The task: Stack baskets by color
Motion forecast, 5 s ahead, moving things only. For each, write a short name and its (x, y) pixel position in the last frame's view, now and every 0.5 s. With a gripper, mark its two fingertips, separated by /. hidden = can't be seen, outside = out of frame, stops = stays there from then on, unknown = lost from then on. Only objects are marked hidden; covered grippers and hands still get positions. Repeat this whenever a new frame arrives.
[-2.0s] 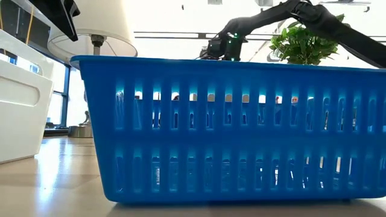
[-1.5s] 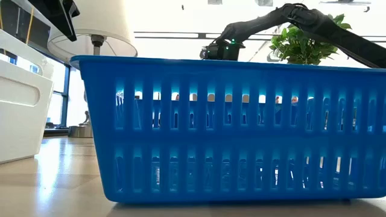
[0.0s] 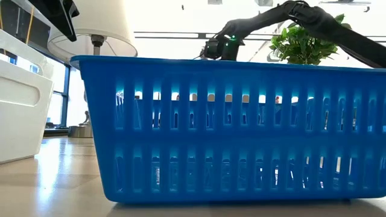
blue slotted plastic basket: (240, 130) (240, 130) (240, 130) (240, 130) (240, 130) (240, 130) (240, 130) (240, 130) (228, 129) (176, 127) (179, 113)
robot's left gripper: (75, 40)/(73, 38) (75, 40)/(73, 38) (75, 40)/(73, 38) (75, 40)/(73, 38) (92, 32)/(90, 29) (126, 11)/(126, 5) (164, 27)/(164, 20) (182, 69)/(183, 66) (190, 119)/(192, 122) (189, 145)/(190, 149) (194, 130)/(194, 130)
robot's right gripper: (220, 99)/(220, 99) (220, 101)/(220, 101) (222, 105)/(222, 105) (220, 105)/(220, 105) (223, 90)/(224, 90) (219, 67)/(222, 67) (216, 63)/(220, 63) (211, 59)/(215, 60) (208, 56)/(212, 57) (213, 57)/(217, 58) (218, 41)/(221, 42)

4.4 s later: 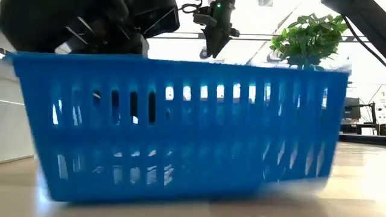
blue slotted plastic basket: (177, 127) (176, 121) (191, 81) (197, 48) (206, 68) (213, 90) (214, 110) (215, 119) (215, 124) stops
robot's left gripper: (188, 146)/(189, 151) (193, 136)/(193, 137) (193, 73)/(193, 73) (194, 37)/(194, 37) (201, 62)/(201, 62) (206, 81)/(206, 81) (207, 98)/(207, 98) (207, 98)/(207, 97) (207, 84)/(208, 82) (200, 54)/(199, 50) (172, 7)/outside
robot's right gripper: (209, 56)/(213, 57) (217, 48)/(220, 49) (230, 14)/(233, 16) (266, 21)/(269, 22) (292, 39)/(296, 40) (291, 40)/(294, 41) (294, 39)/(297, 42) (310, 33)/(311, 38) (376, 7)/(370, 17) outside outside

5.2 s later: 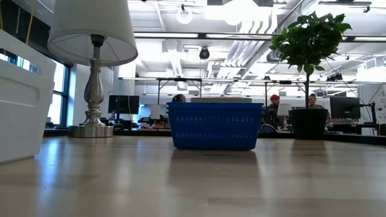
white plastic basket with handles: hidden hidden hidden hidden hidden (380, 90) (305, 21) (253, 6) (231, 11) (213, 15) (213, 21)
robot's left gripper: outside outside outside outside outside (117, 20)/(109, 12) (117, 21)/(110, 18) outside outside outside outside
robot's right gripper: outside outside outside outside outside outside (310, 36)/(310, 36) (252, 14)/(252, 14) (229, 26)/(229, 26) (223, 26)/(223, 26) (224, 33)/(224, 33)

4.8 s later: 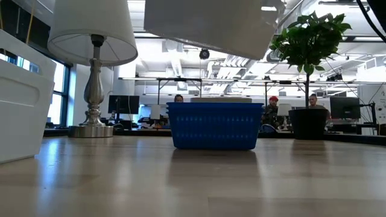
white plastic basket with handles: (215, 18) (210, 24) (205, 30) (208, 28) (195, 32) (164, 48) (111, 33) (59, 17) (38, 26) (28, 44) (19, 62)
robot's left gripper: outside outside (181, 31)/(172, 37) (178, 56)/(172, 61) (168, 60)/(168, 60) (143, 71)/(143, 72) (104, 38)/(104, 38) outside outside outside outside
robot's right gripper: (225, 30)/(225, 30) (224, 36)/(224, 36) (221, 38)/(221, 38) (223, 37)/(223, 37) (222, 37)/(223, 38) (211, 12)/(217, 20) outside outside stops

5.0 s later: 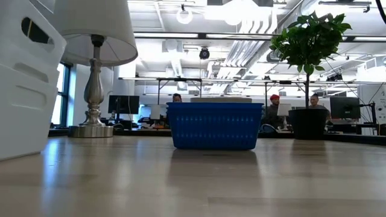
white plastic basket with handles: (18, 63) (16, 68) (14, 73) (12, 77) stops
white plastic basket with handles: (20, 102) (17, 102) (15, 102) stops
robot's left gripper: outside outside outside outside outside outside outside outside outside outside (36, 16)/(12, 6)
robot's right gripper: outside outside outside outside outside (256, 35)/(258, 32) (283, 35)/(286, 35) (294, 32)/(295, 36) (294, 30)/(293, 36) (303, 58)/(302, 64) (310, 71)/(306, 78)

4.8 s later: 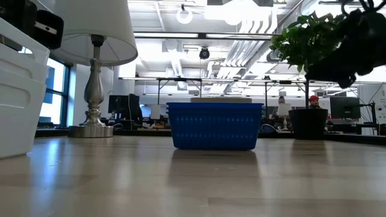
robot's left gripper: (27, 5)/outside (41, 20)/(19, 10) (61, 24)/(46, 18) stops
robot's right gripper: (306, 69)/(304, 75) (314, 53)/(306, 60) (319, 39)/(310, 46) (319, 47)/(311, 55) stops

